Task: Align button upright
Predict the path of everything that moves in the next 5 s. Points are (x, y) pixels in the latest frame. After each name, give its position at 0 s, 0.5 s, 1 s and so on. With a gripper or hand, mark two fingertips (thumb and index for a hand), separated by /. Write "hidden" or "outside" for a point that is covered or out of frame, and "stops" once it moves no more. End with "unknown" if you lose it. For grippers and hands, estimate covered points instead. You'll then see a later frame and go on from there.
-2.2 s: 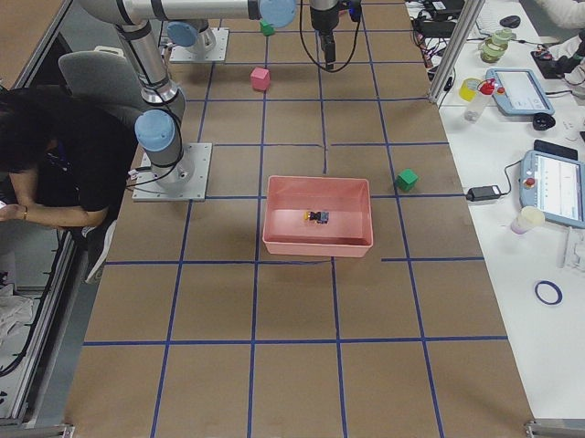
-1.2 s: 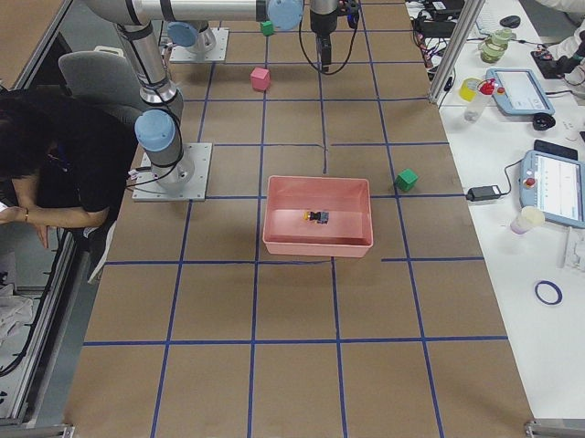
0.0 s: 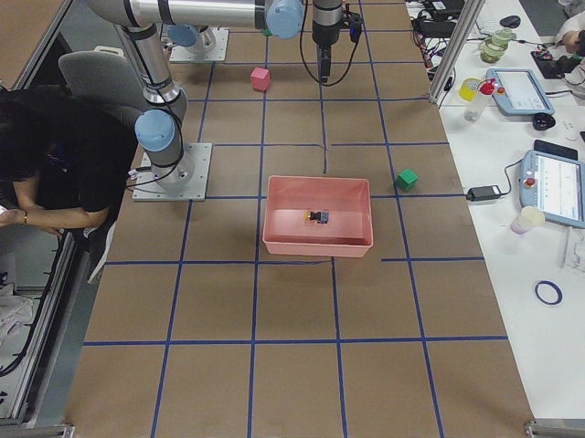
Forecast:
robot's right gripper: (323, 62)/(324, 82) (328, 91)/(325, 112) (332, 124)/(333, 146) (334, 146)/(335, 168) (334, 158)/(334, 179) (334, 173)/(334, 195) (332, 186)/(332, 208) (325, 198)/(323, 221) (320, 206)/(317, 228) (315, 209)/(313, 231) (314, 215)/(312, 227)

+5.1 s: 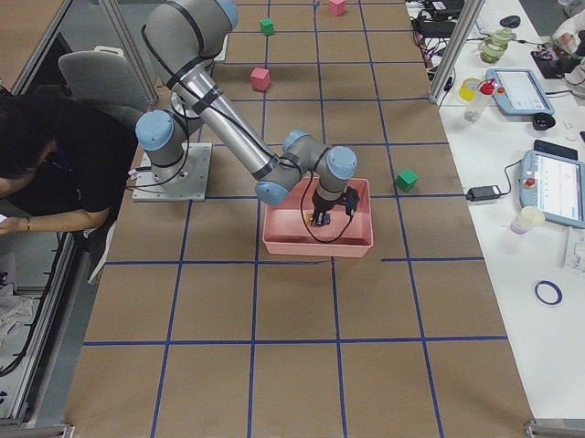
yellow-capped push button: (318, 218) (325, 212) (334, 195) (347, 157) (353, 130) (356, 107) (355, 95) (350, 94) (345, 93) stops
robot's right gripper: (314, 217)/(313, 226) (323, 214)/(321, 223) (327, 203)/(325, 211) (345, 165)/(345, 173) (351, 127)/(351, 133) (354, 102)/(354, 108) (347, 95)/(347, 100) (342, 93)/(342, 98) (341, 89)/(342, 99) (341, 80)/(342, 96) (346, 83)/(344, 101)

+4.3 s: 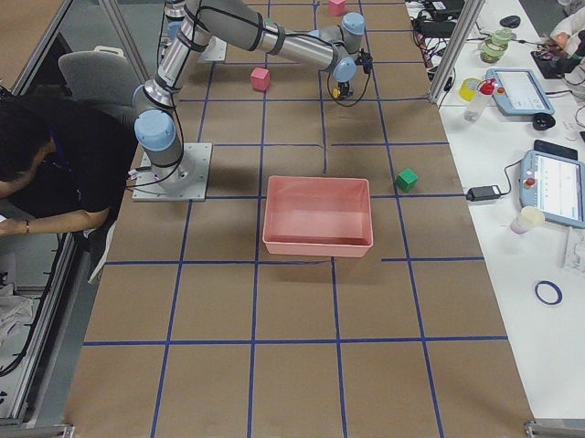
robot's left gripper: outside outside outside outside (318, 7)/(320, 19) (322, 28)/(325, 39) (326, 49)/(332, 60) (336, 71)/(342, 83) (342, 83)/(348, 94) stops
robot's right gripper: (341, 82)/(342, 97) (345, 81)/(346, 98) (341, 81)/(337, 99) (328, 74)/(322, 92) (332, 65)/(327, 84) (328, 64)/(324, 81) (326, 66)/(323, 81) (325, 62)/(323, 78) stops

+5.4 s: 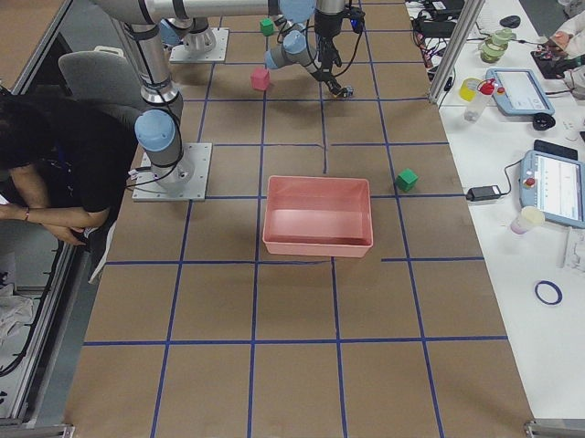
yellow-capped push button: (343, 92) (343, 92) (343, 92) (343, 92) (343, 92) (340, 90) (337, 88) (333, 87) (327, 87) (323, 88) (320, 90)
hand on the left: (80, 233)/(84, 244) (80, 233)/(84, 244) (78, 228)/(80, 239) (69, 216)/(69, 227) (61, 204)/(58, 215) (63, 206)/(58, 216) (67, 209)/(59, 219) (64, 215)/(56, 225) (53, 226)/(48, 234) (40, 223)/(38, 230) (27, 205)/(27, 212)
hand on the right: outside outside (24, 182)/(13, 189) (26, 190)/(20, 198) (28, 198)/(27, 207) (37, 214)/(40, 220) (46, 230)/(54, 234) (54, 239)/(64, 242) (59, 237)/(68, 241) (63, 233)/(72, 238) (66, 225)/(74, 234)
robot's left gripper: (341, 88)/(344, 95) (342, 88)/(343, 91) (343, 86)/(345, 90) (337, 87)/(342, 95) (336, 90)/(340, 96) (338, 88)/(341, 94) (336, 85)/(338, 90) (323, 81)/(327, 85) (318, 78)/(324, 80) (318, 82)/(326, 85) (313, 86)/(321, 88)

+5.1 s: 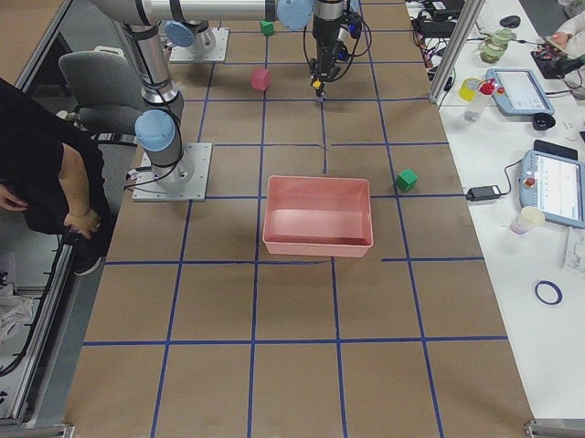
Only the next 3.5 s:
robot's left gripper: (313, 86)/(321, 89) (314, 83)/(322, 86) (315, 84)/(323, 87) (318, 77)/(333, 81) (324, 50)/(341, 55) (318, 6)/(326, 17) outside outside

